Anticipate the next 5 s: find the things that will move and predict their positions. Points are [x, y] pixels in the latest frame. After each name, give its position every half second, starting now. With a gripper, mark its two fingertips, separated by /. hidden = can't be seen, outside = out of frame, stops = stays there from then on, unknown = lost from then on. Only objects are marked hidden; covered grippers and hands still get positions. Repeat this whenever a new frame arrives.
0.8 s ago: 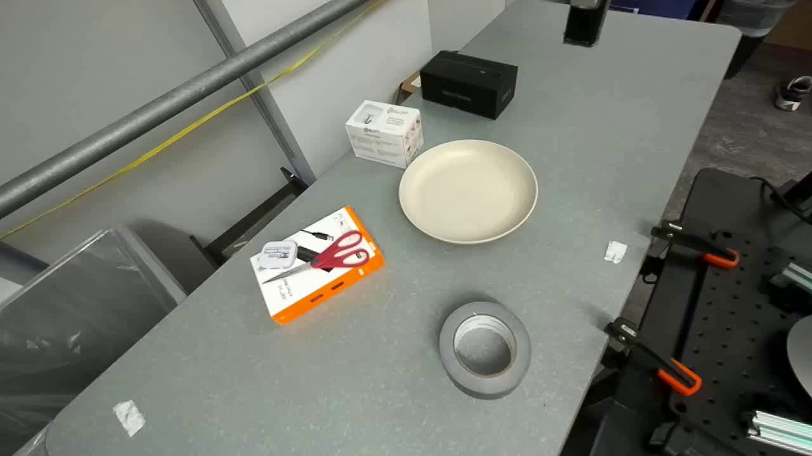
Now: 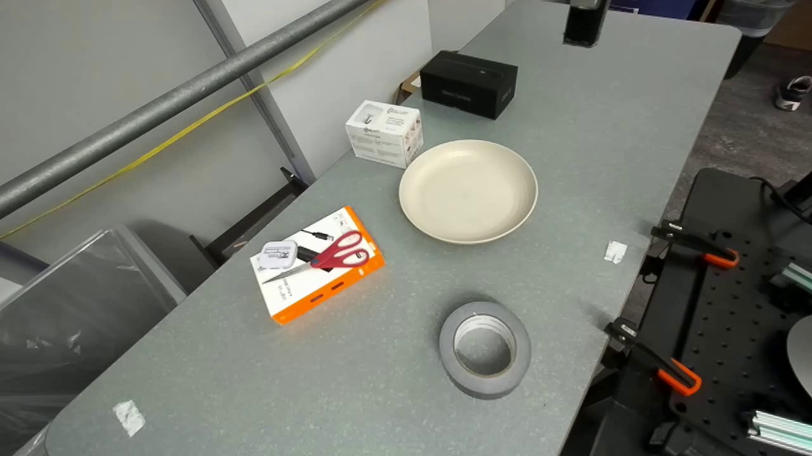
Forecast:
gray duct tape roll: [485, 350] [485, 350] [485, 350] [485, 350] [485, 350] [485, 350] [481, 347] [464, 320] [450, 224] [465, 198] [474, 180]
black robot gripper: [579, 46]/[589, 28] [523, 179]/[555, 118] [499, 251]/[515, 201] [492, 275]/[508, 230] [491, 305]/[504, 264] [497, 338]/[506, 302] [484, 339]/[493, 312] [467, 300]/[473, 284] [465, 209]/[474, 192] [480, 187]/[490, 172] [487, 172]/[501, 157]

